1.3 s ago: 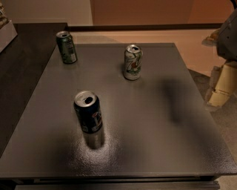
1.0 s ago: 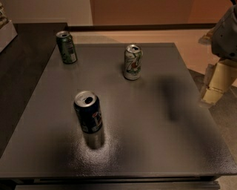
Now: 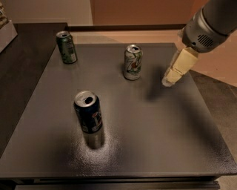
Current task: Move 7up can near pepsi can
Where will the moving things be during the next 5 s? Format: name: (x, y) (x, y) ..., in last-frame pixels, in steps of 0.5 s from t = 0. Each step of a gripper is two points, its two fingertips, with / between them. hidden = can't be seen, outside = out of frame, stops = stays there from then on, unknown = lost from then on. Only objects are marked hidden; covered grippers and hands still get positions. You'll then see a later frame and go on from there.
white and green 7up can: (133, 62) (133, 62) (133, 62) (133, 62) (133, 62) (133, 62) (131, 64) (135, 68) (139, 74) (136, 84) (131, 93)
robot gripper with beige fingers: (167, 84)/(180, 35) (152, 79)/(170, 37) (142, 76)/(161, 39) (134, 75)/(153, 41) (129, 72)/(148, 42) (128, 67)/(137, 49) (127, 66)/(132, 54) (132, 70)/(135, 57) (138, 77)/(140, 63) (137, 88)/(138, 72) (133, 98)/(132, 79)

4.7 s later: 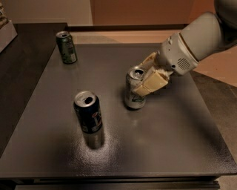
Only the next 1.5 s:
white and green 7up can: (136, 88) (129, 95) (124, 101) (121, 104)
robot gripper with beige fingers: (137, 92)/(137, 75) (131, 100)/(130, 81) (126, 107)/(124, 87) (123, 110)/(122, 91)

